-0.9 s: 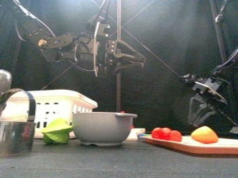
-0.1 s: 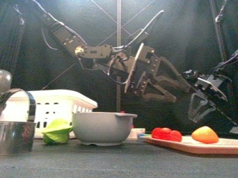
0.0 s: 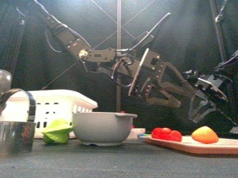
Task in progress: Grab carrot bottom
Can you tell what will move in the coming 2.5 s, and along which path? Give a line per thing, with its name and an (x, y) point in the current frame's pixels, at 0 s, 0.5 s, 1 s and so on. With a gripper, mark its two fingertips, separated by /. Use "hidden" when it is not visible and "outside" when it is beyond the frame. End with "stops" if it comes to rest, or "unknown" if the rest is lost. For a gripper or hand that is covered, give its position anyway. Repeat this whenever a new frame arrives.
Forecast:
orange carrot piece: (205, 135) (205, 135) (205, 135) (205, 135) (204, 135) (203, 128)
left gripper: (194, 95)/(180, 105) (206, 116)/(189, 121) (211, 127)/(193, 130) (215, 133)/(196, 134) (212, 137)/(200, 136) (209, 132)/(200, 130)

